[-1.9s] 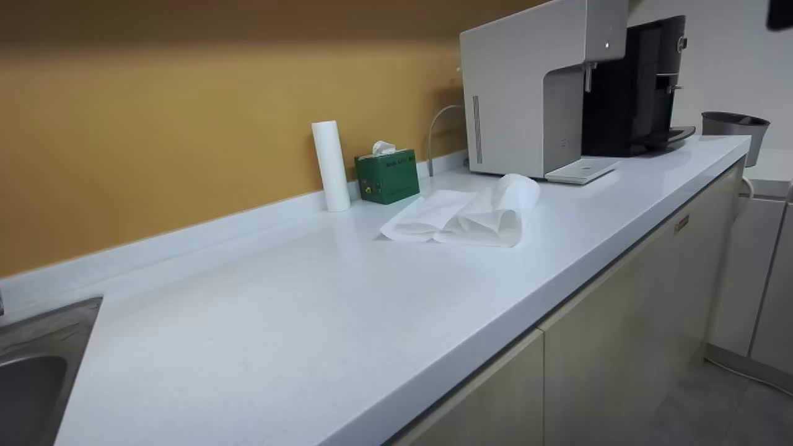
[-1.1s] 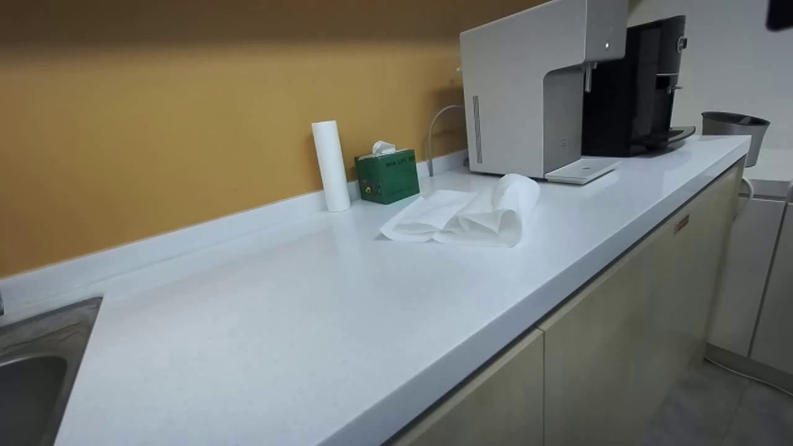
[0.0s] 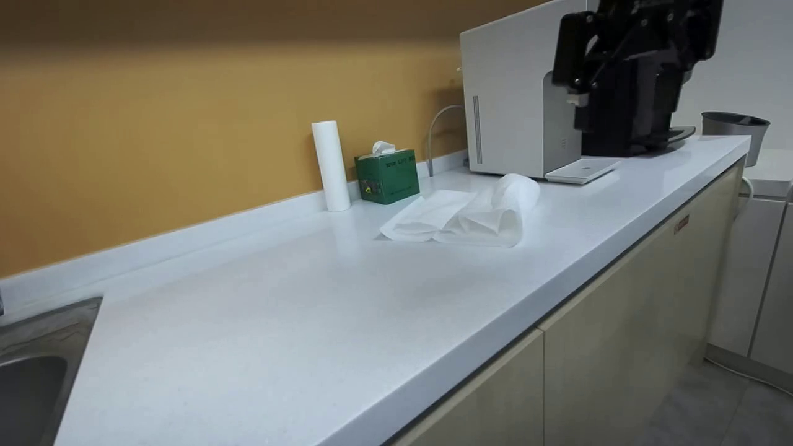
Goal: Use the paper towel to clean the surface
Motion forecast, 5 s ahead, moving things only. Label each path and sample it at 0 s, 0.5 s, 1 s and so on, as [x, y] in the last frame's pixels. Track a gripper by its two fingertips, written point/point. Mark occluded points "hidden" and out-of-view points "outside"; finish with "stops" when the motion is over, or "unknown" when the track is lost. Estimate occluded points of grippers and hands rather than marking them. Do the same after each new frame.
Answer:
white paper towel: [468, 214] [468, 214] [468, 214] [468, 214] [468, 214] [468, 214] [471, 214] [494, 209] [536, 207] [519, 220] [438, 260]
gripper: [659, 109]/[587, 128] [601, 128]/[534, 140] [597, 144]/[541, 159] [548, 173]/[516, 190] [510, 191]/[485, 211] [503, 210]/[483, 228] [505, 227]/[497, 236] [517, 229]/[517, 230] [573, 230]/[572, 231] [558, 242]/[557, 243] [472, 285]/[471, 286]

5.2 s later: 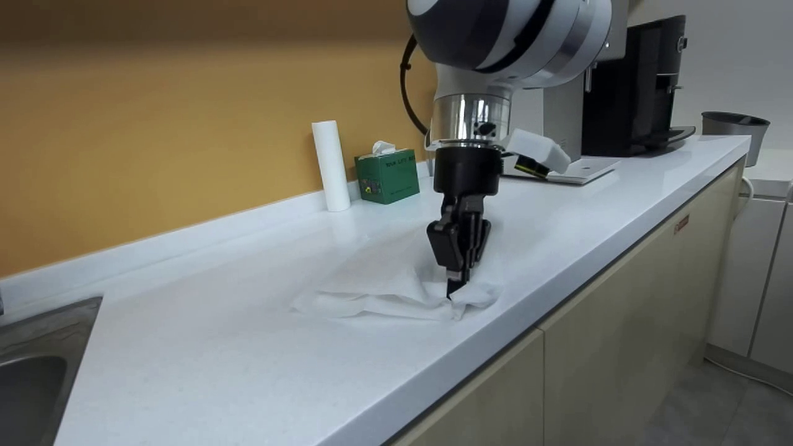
white paper towel: [401, 280] [447, 269] [493, 258] [541, 233] [575, 213] [579, 205] [585, 193] [557, 185] [491, 191] [434, 201] [448, 206]
gripper: [458, 299]/[457, 299] [481, 306]/[480, 306] [532, 289]/[531, 289] [570, 253]/[569, 253] [570, 233]/[569, 233] [567, 230]/[566, 230] [578, 208]/[577, 208] [542, 200]/[541, 200] [478, 205]/[477, 205] [416, 221]/[416, 221] [435, 229]/[434, 228]

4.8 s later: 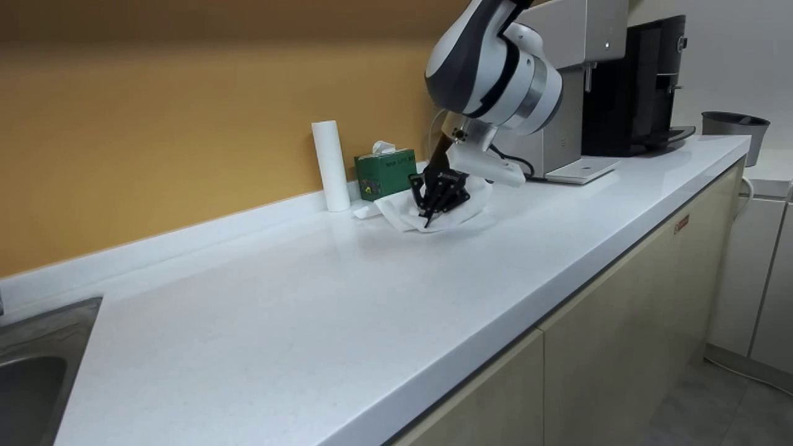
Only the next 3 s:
white paper towel: [429, 204] [476, 209] [521, 206] [540, 202] [542, 198] stops
gripper: [421, 225]/[420, 225] [477, 233]/[476, 232] [542, 231]/[541, 231] [542, 223]/[541, 223] [557, 210]/[542, 214] [562, 161]/[528, 171] [566, 136]/[524, 145]

